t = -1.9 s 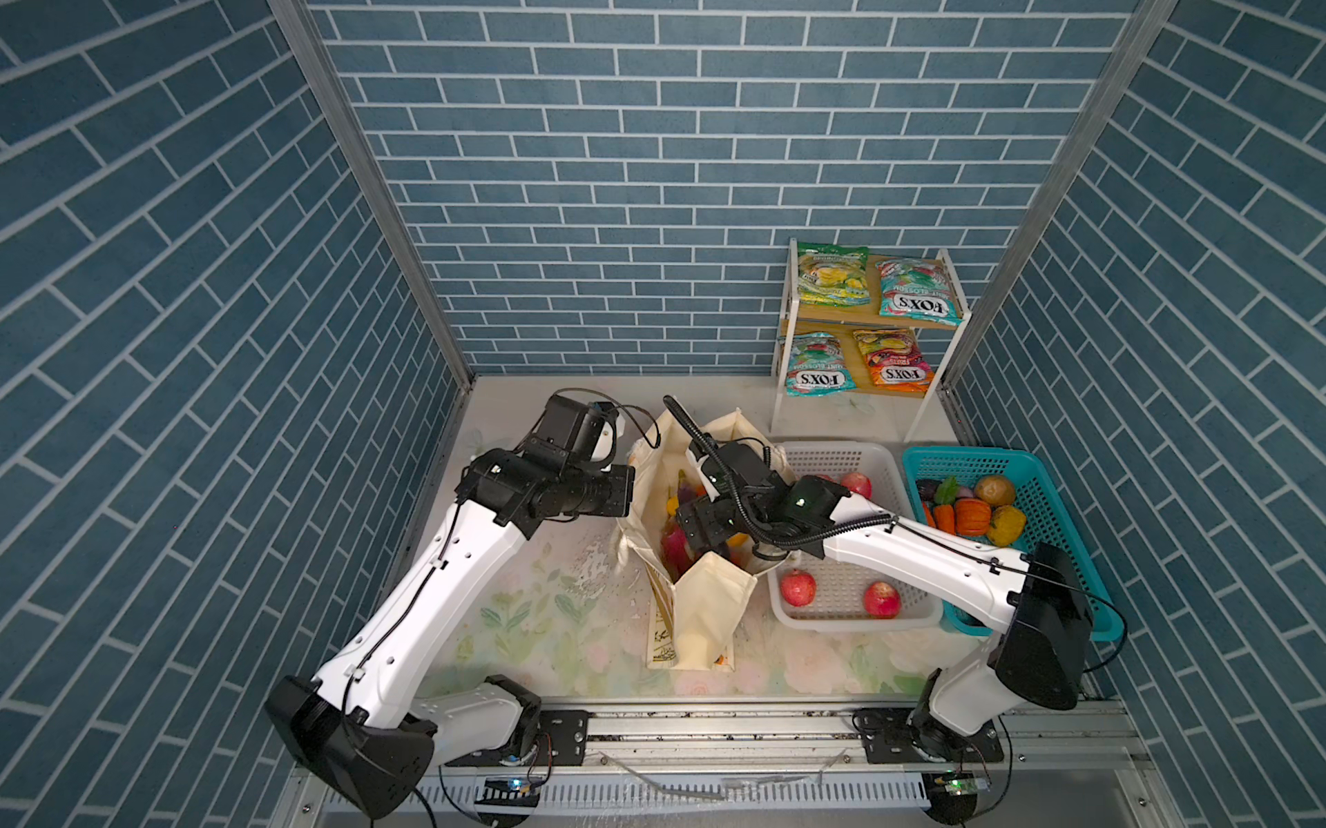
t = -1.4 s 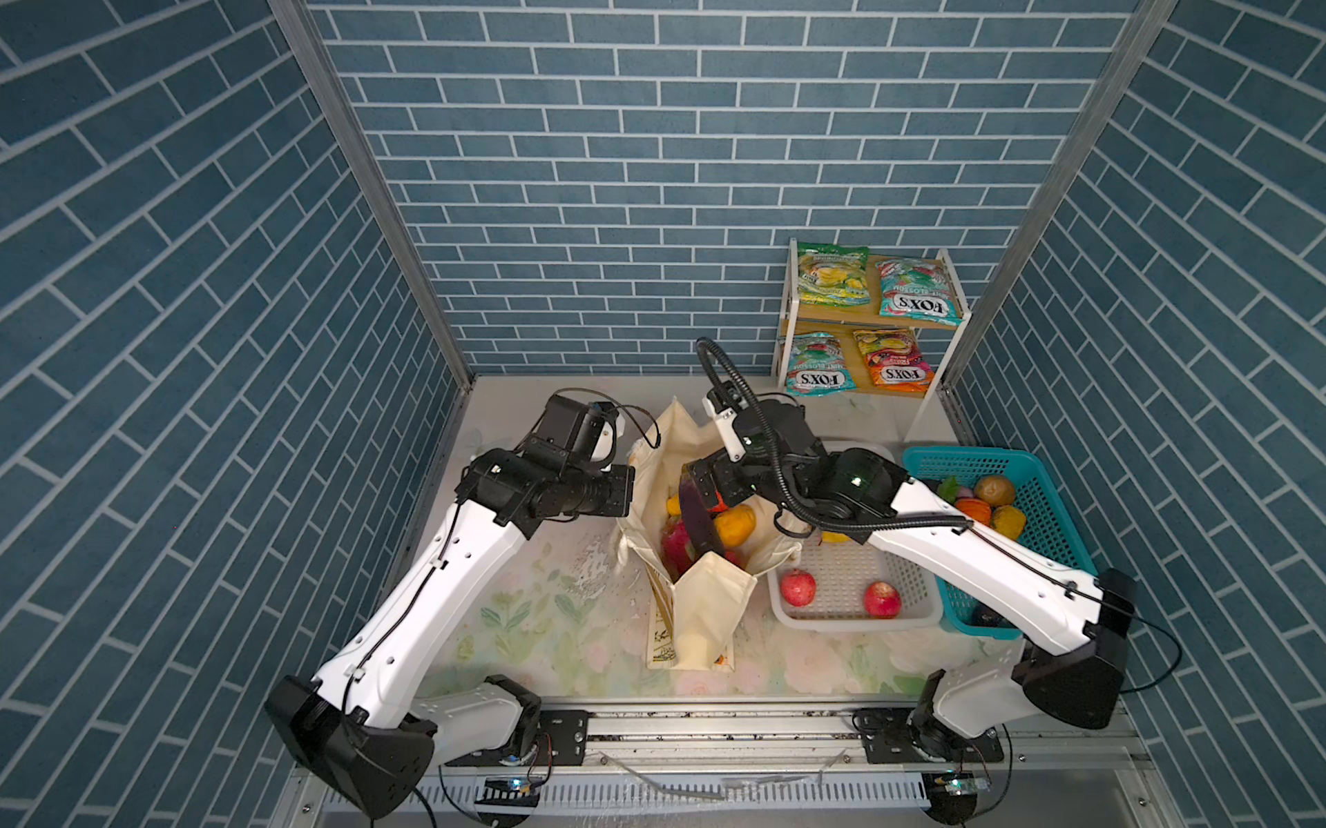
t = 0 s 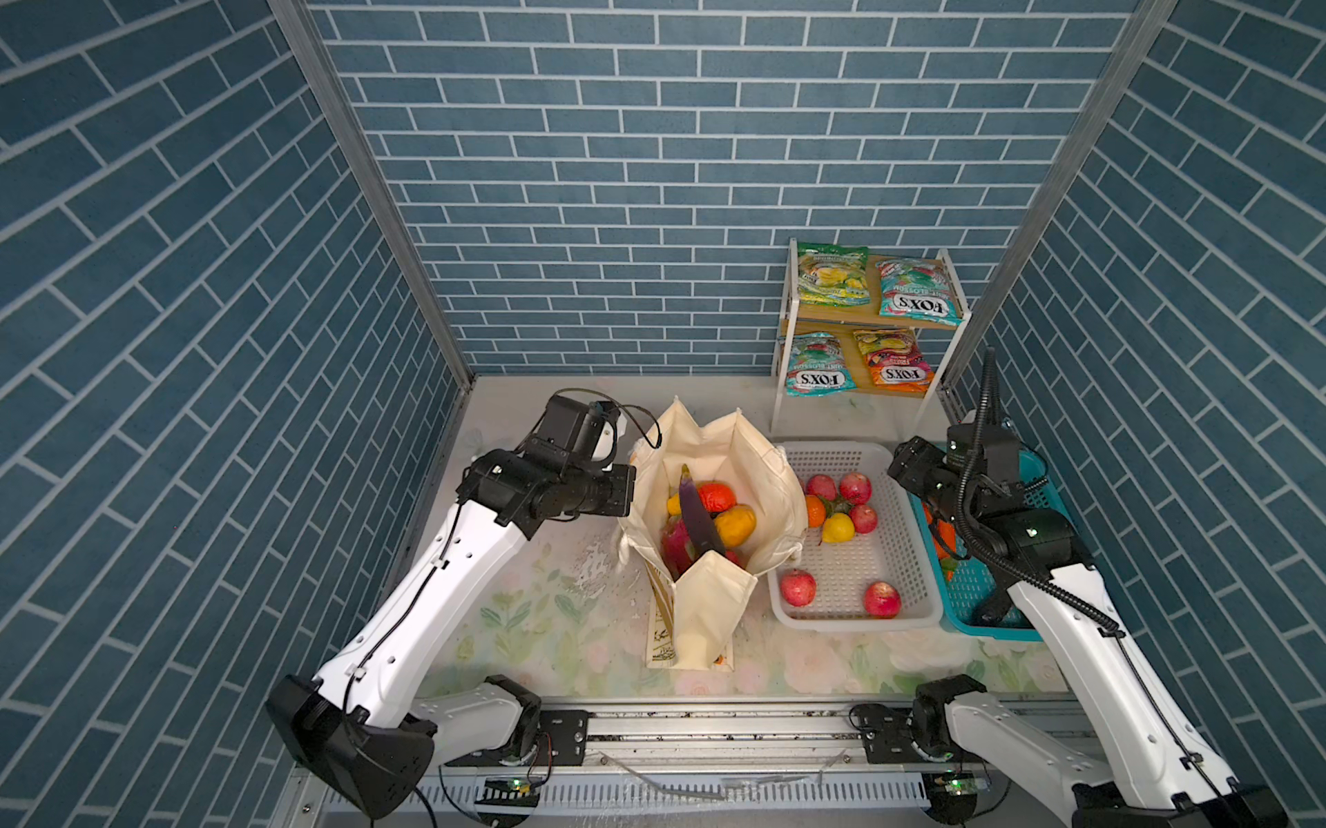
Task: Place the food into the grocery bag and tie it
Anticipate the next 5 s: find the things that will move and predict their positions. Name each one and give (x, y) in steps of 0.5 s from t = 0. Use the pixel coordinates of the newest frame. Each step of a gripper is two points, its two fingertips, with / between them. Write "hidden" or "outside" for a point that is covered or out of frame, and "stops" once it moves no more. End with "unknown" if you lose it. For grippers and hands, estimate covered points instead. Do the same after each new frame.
teal Fox's candy packet: (916, 290) (916, 290) (916, 290) (916, 290) (916, 290) (915, 287) (914, 284) (907, 286) (912, 314) (888, 355) (803, 400)
robot's right gripper: (901, 447)/(939, 472) (956, 356)/(970, 386) (943, 312)/(943, 341) (935, 302)/(931, 330) (931, 308)/(928, 326) (933, 300)/(931, 312) (930, 308)/(929, 313) (929, 298)/(929, 298) (945, 275)/(945, 276) (923, 323)/(923, 324) (810, 383)/(811, 384)

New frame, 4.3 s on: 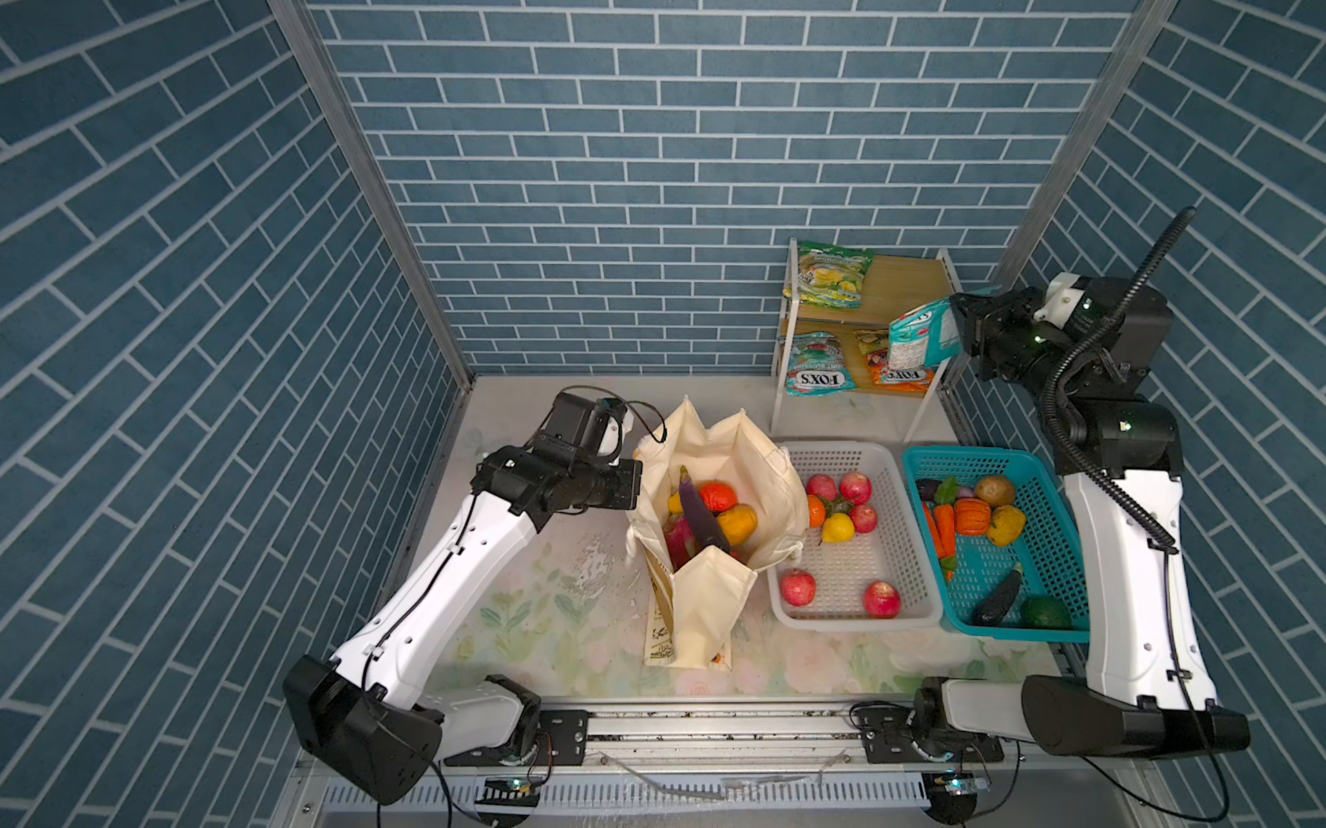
teal Fox's candy packet: (922, 337) (837, 382) (753, 427) (706, 465) (685, 497) (675, 502) (665, 493) stops
robot's right gripper: (952, 297)/(952, 298) (852, 364)/(852, 365) (750, 407)/(750, 407) (702, 435)/(702, 435) (691, 467)/(692, 467) (687, 475)/(694, 477) (710, 437)/(726, 439) (881, 385)/(898, 397) (927, 402)/(932, 422) (904, 386)/(901, 403) (901, 365)/(897, 381)

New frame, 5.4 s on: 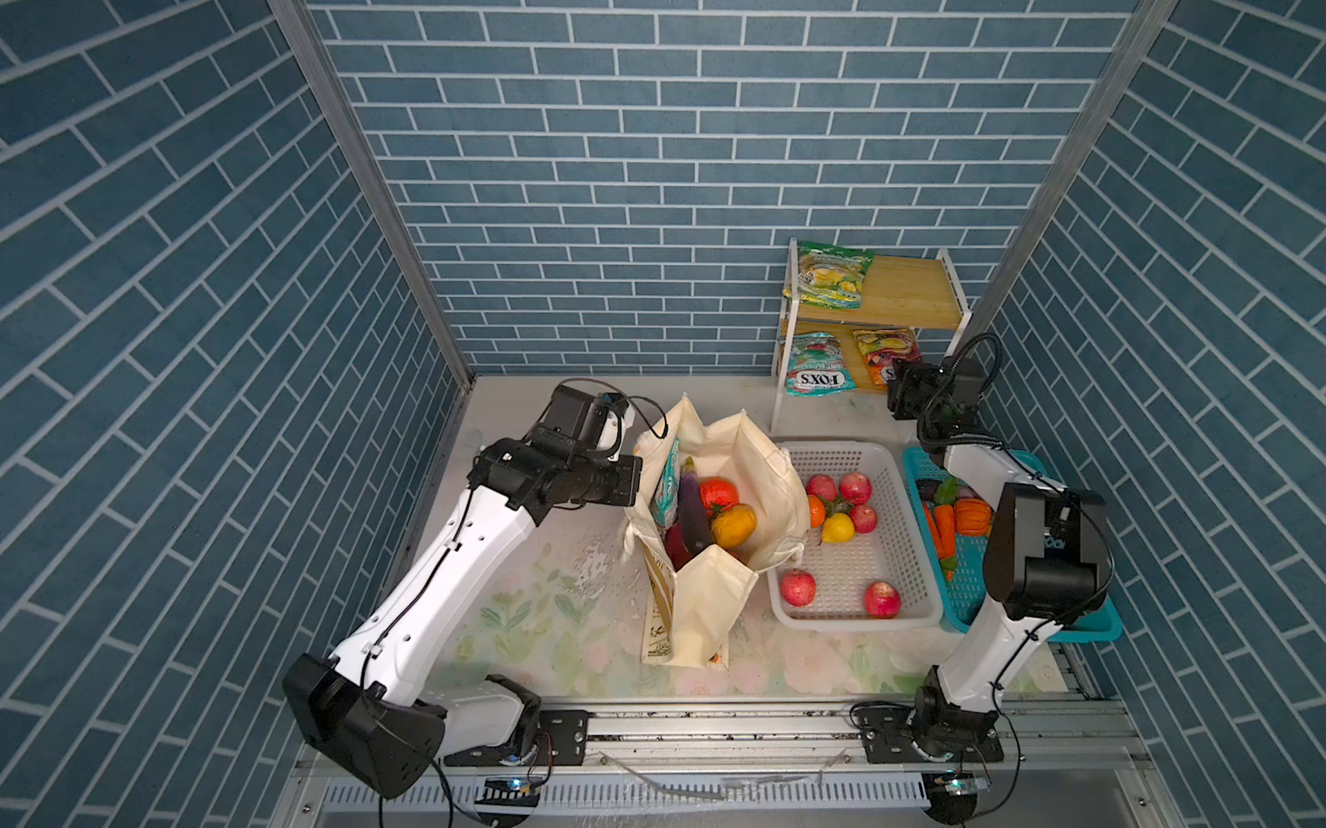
orange Fox's candy packet: (893, 360) (893, 360) (893, 360) (893, 360) (893, 360) (893, 358) (893, 360) (890, 371) (896, 399) (862, 429) (813, 424)
robot's right gripper: (895, 360)/(890, 380) (892, 359)/(885, 384) (893, 358)/(885, 390) (890, 370)/(885, 391) (884, 382)/(882, 390) (884, 381)/(884, 381) (897, 356)/(897, 356) (904, 352)/(904, 353) (919, 362)/(919, 362) (880, 394)/(880, 394) (838, 380)/(838, 381)

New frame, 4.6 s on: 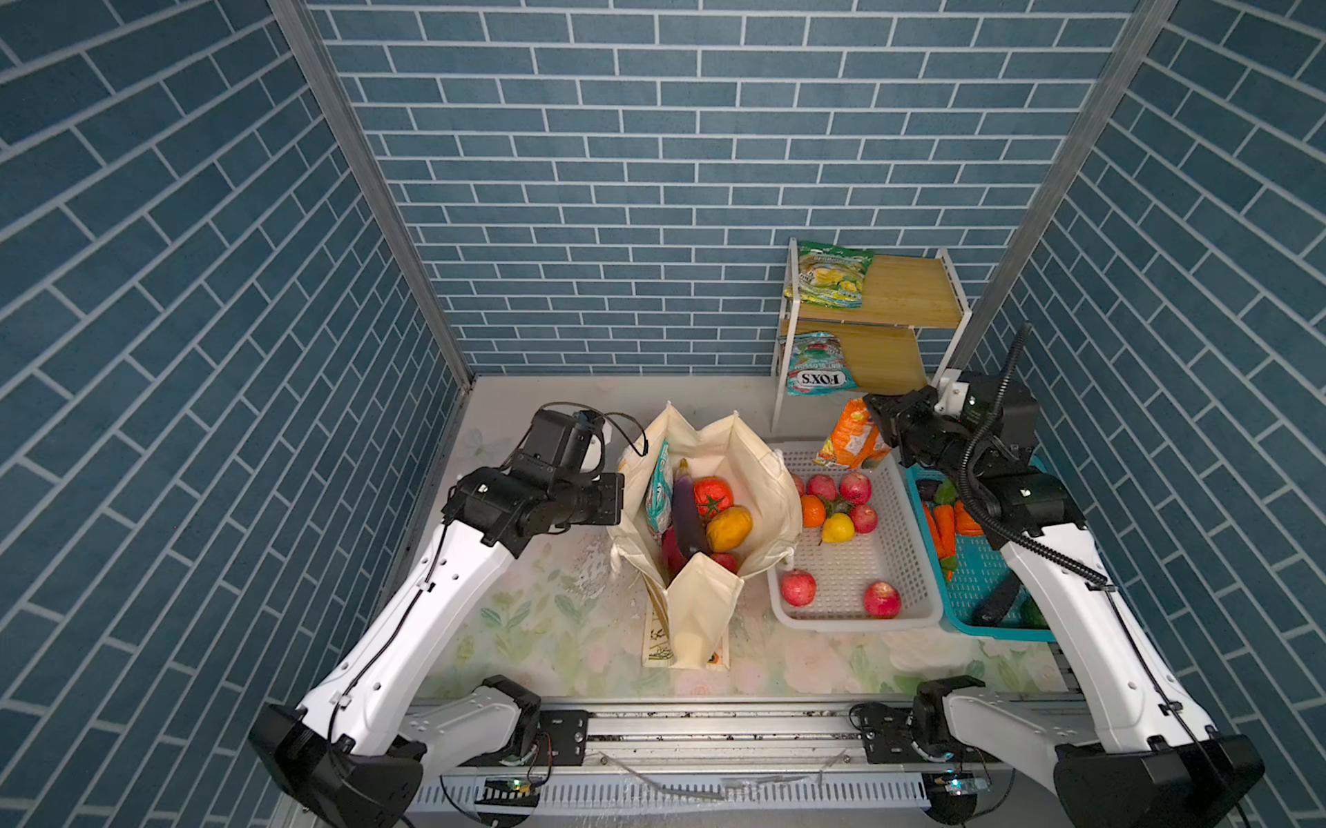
purple eggplant: (688, 513) (688, 513) (688, 513) (688, 514) (687, 515) (682, 517) (673, 525) (670, 531) stops
orange Fox's candy packet: (854, 435) (800, 429) (732, 453) (716, 478) (712, 500) (707, 507) (700, 513) (699, 499) stops
robot's right gripper: (867, 397)/(867, 397) (826, 385)/(826, 385) (735, 429)/(735, 429) (712, 459)/(713, 459) (707, 473)/(708, 472) (700, 487)/(700, 487) (690, 498)/(701, 490) (717, 453)/(742, 437) (801, 435)/(828, 429) (788, 482)/(815, 479) (791, 495)/(813, 495)

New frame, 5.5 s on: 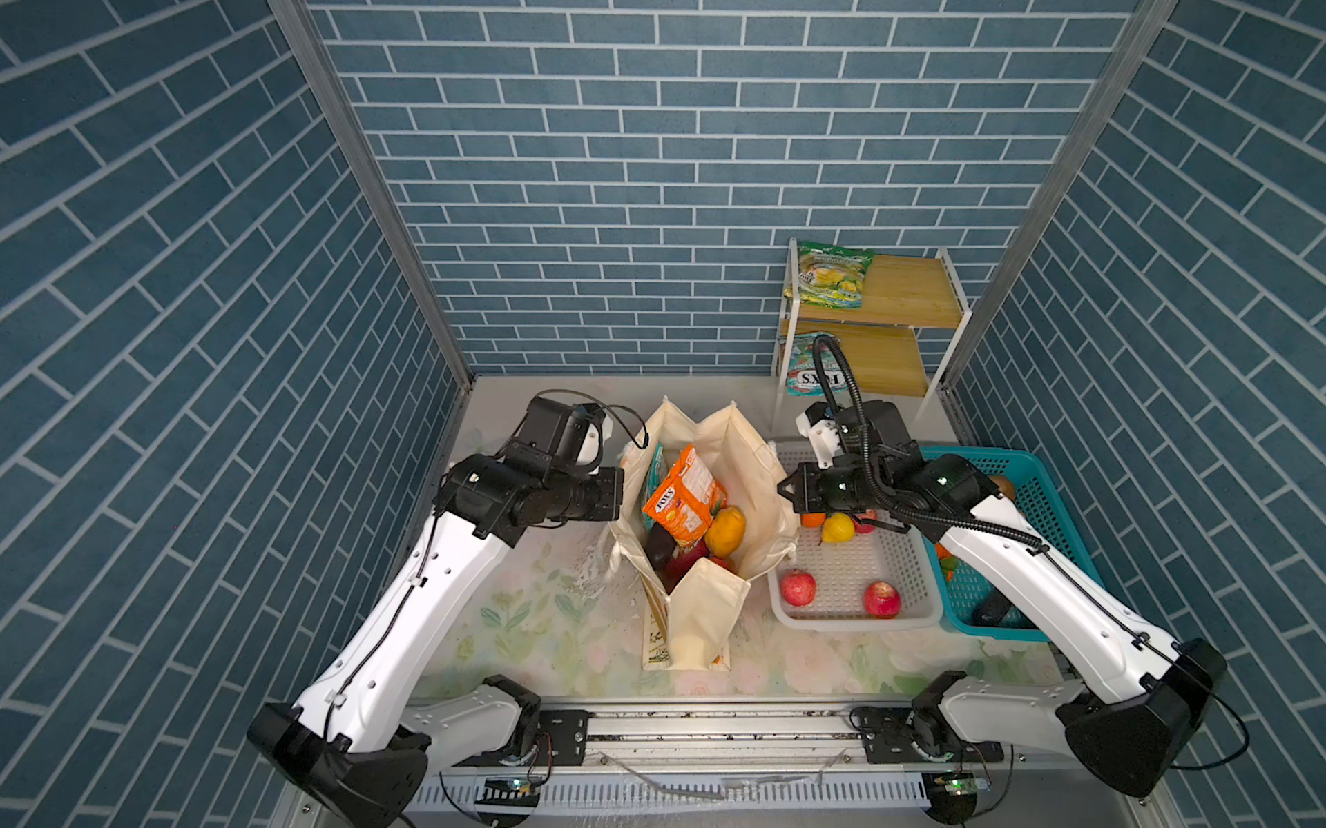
orange Fox's candy packet: (684, 497) (669, 484) (659, 495) (652, 507) stops
robot's left gripper: (622, 495)/(623, 495) (628, 473)/(628, 473) (608, 472)/(629, 473) (530, 468)/(573, 467) (510, 535)/(546, 521) (553, 544)/(581, 528) (574, 539)/(592, 527) (584, 538)/(594, 531) (581, 534)/(584, 532) (521, 490)/(525, 488) (493, 495)/(497, 493)
robot's right gripper: (779, 488)/(779, 489) (761, 462)/(762, 462) (760, 472)/(761, 472) (762, 473)/(766, 473) (779, 452)/(800, 452) (807, 469)/(828, 469) (822, 482)/(842, 481) (829, 494)/(846, 494) (823, 507)/(842, 508) (809, 501)/(828, 510) (775, 504)/(790, 515)

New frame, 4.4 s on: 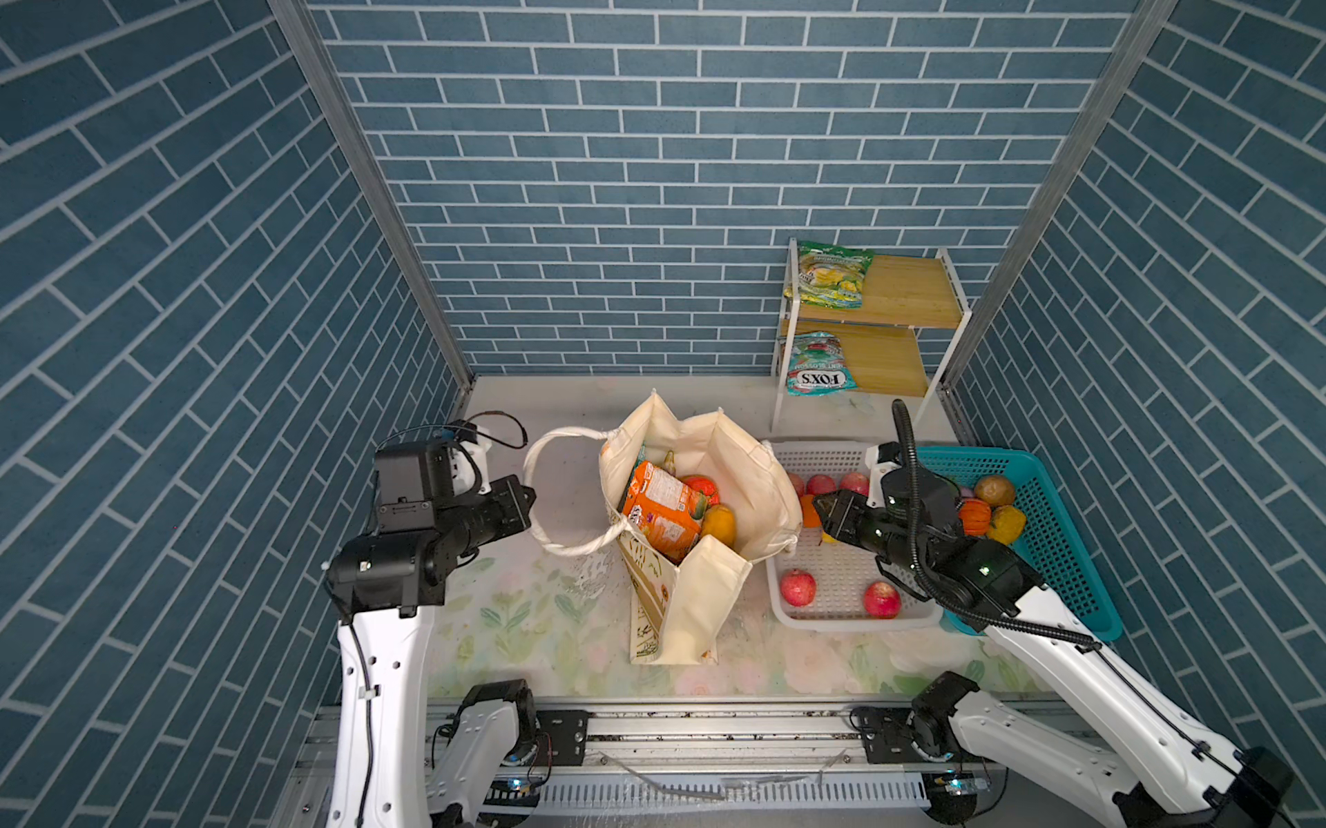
robot's left gripper: (532, 494)/(536, 492) (496, 496)/(500, 494) (492, 493)/(496, 492) (493, 493)/(497, 491) (492, 491)/(496, 489) (494, 474)/(498, 472) (511, 444)/(514, 442) (553, 418)/(556, 417) (634, 385)/(637, 384) (678, 386)/(681, 385) (697, 394)/(700, 393)
robot's right gripper: (815, 499)/(834, 506) (781, 503)/(797, 514) (760, 509)/(773, 521) (751, 513)/(761, 524) (751, 518)/(754, 522) (796, 500)/(798, 501) (797, 449)/(799, 450) (753, 424)/(755, 425) (698, 423)/(700, 422) (670, 426)/(672, 425) (660, 429)/(662, 428)

